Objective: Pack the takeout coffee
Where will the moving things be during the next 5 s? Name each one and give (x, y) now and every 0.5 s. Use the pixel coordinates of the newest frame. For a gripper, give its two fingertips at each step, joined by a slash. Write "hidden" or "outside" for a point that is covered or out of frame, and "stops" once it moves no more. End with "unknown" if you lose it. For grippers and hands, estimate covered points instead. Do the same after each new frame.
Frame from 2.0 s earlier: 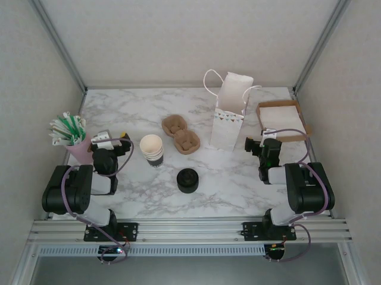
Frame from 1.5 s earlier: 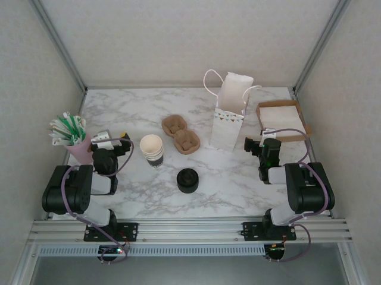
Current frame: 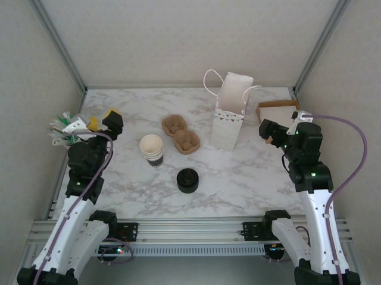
robot's left gripper: (95, 117)/(112, 109) (108, 128)/(123, 117) (122, 132)/(136, 121) (133, 141)/(142, 136) (133, 141)/(141, 139) (141, 143)/(146, 142) (137, 143)/(145, 142) (138, 140)/(146, 139) (138, 146)/(144, 145) (141, 145)/(141, 145) (138, 144)/(138, 144)
robot's right gripper: (267, 122)/(289, 130) (249, 127)/(265, 134) (225, 113)/(241, 116) (197, 127)/(214, 125) (200, 144)/(216, 141) (202, 152)/(218, 149) (202, 152)/(217, 148) (202, 152)/(217, 149) (202, 153)/(217, 150) stops

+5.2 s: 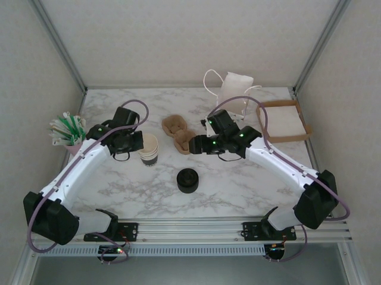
white paper cup: (148, 147) (143, 150) (143, 149) (141, 149) (139, 148) (137, 148) (136, 149) stops
stack of paper cups: (148, 151) (143, 153) (143, 153) (142, 152) (140, 152) (139, 152) (138, 153) stops
robot's left gripper: (136, 144)/(136, 144) (130, 147)/(130, 147) (130, 147)/(130, 147) (128, 147)/(128, 147) (125, 146)/(125, 146) (124, 147)/(124, 147) stops
robot's right gripper: (191, 148)/(204, 148) (165, 150)/(173, 153) (157, 150)/(163, 154) (157, 153)/(165, 155) (152, 152)/(158, 153) (145, 151)/(151, 153) (143, 148)/(148, 151) (148, 148)/(152, 151) (146, 147)/(151, 151) (144, 148)/(148, 152) (144, 149)/(148, 153)

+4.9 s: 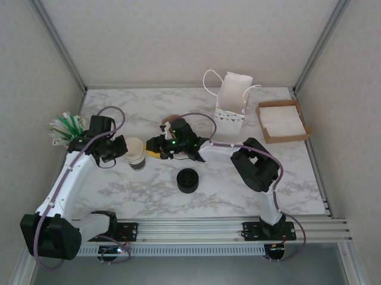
white paper cup: (135, 151) (134, 149) (133, 147) (128, 134) (142, 128) (187, 145) (216, 164) (219, 169) stops
robot's left gripper: (122, 149)/(122, 149) (122, 149)/(122, 149) (120, 147)/(120, 147) (114, 134)/(114, 134) (119, 126)/(119, 126) (180, 143)/(180, 143) (207, 159)/(207, 159) (209, 162)/(212, 163) (195, 155)/(214, 157) (161, 161)/(179, 158) (159, 184)/(167, 180)
robot's right gripper: (144, 149)/(148, 153) (144, 150)/(148, 153) (144, 150)/(150, 154) (144, 144)/(155, 148) (167, 141)/(186, 141) (219, 153)/(242, 155) (237, 161)/(260, 164) (237, 162)/(260, 165) (234, 163)/(257, 164) (204, 164)/(225, 159) (183, 171)/(202, 162)

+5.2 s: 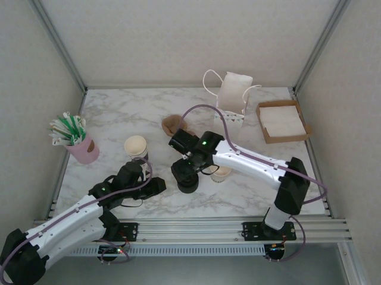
black cup lid: (188, 178) (188, 178) (188, 178) (187, 178) (186, 179) (184, 181) (183, 181) (183, 181) (183, 180) (186, 174) (196, 171)
robot's left gripper: (160, 188)/(166, 185) (164, 190)/(168, 187) (164, 191)/(169, 188) (165, 190)/(169, 187) (166, 190)/(170, 187) (168, 189)/(172, 186) (167, 190)/(172, 186) (167, 191)/(171, 186) (167, 192)/(171, 187) (164, 189)/(171, 182) (159, 175)/(170, 167)
robot's right gripper: (180, 174)/(198, 165) (179, 178)/(196, 169) (179, 180)/(195, 171) (179, 182)/(194, 173) (180, 181)/(193, 174) (177, 182)/(190, 175) (176, 183)/(189, 176) (176, 182)/(189, 176) (175, 182)/(188, 176) (178, 173)/(192, 167) (197, 164)/(211, 158)

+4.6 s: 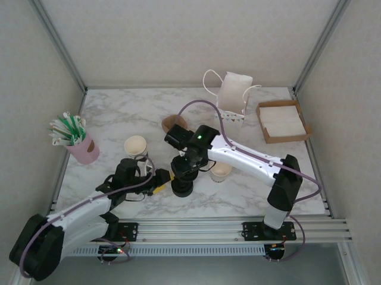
white paper cup: (220, 169) (220, 169) (220, 169) (220, 169) (220, 170) (218, 172) (215, 175) (211, 179) (206, 185) stops
black cup lid: (187, 173) (198, 171) (210, 168) (221, 166) (221, 168) (219, 171) (217, 173) (212, 178) (207, 183) (205, 182) (206, 180)
robot's left gripper: (164, 185)/(172, 177) (159, 172)/(171, 164) (165, 168)/(179, 162) (166, 169)/(181, 163) (166, 169)/(181, 164) (166, 169)/(181, 163) (166, 169)/(182, 164) (166, 169)/(182, 163) (171, 167)/(179, 165) (187, 170)/(188, 170) (193, 177)/(193, 177)
robot's right gripper: (180, 172)/(194, 165) (202, 163)/(217, 158) (216, 163)/(231, 159) (213, 163)/(228, 160) (214, 166)/(229, 162) (214, 166)/(228, 163) (214, 167)/(228, 164) (205, 177)/(219, 171) (198, 183)/(214, 174) (218, 175)/(222, 174) (215, 185)/(217, 185)

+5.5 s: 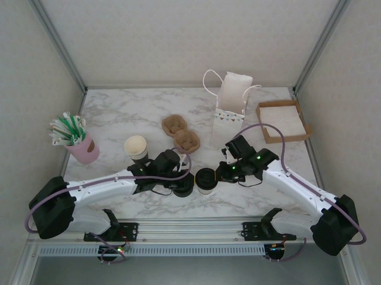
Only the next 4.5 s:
robot's left gripper: (194, 181)/(194, 181) (192, 179)/(193, 179) (194, 179)/(195, 179) (194, 181)/(195, 181) (190, 182)/(192, 182) (187, 168)/(188, 167) (190, 169)/(191, 169) (188, 173)/(189, 173) (188, 175)/(188, 174) (185, 176)/(187, 175)
robot's right gripper: (217, 178)/(219, 178) (217, 174)/(217, 174) (215, 177)/(215, 177) (214, 175)/(214, 175) (213, 166)/(213, 166) (217, 178)/(217, 178) (211, 181)/(211, 181) (210, 178)/(210, 178) (210, 177)/(210, 177) (211, 166)/(215, 167)

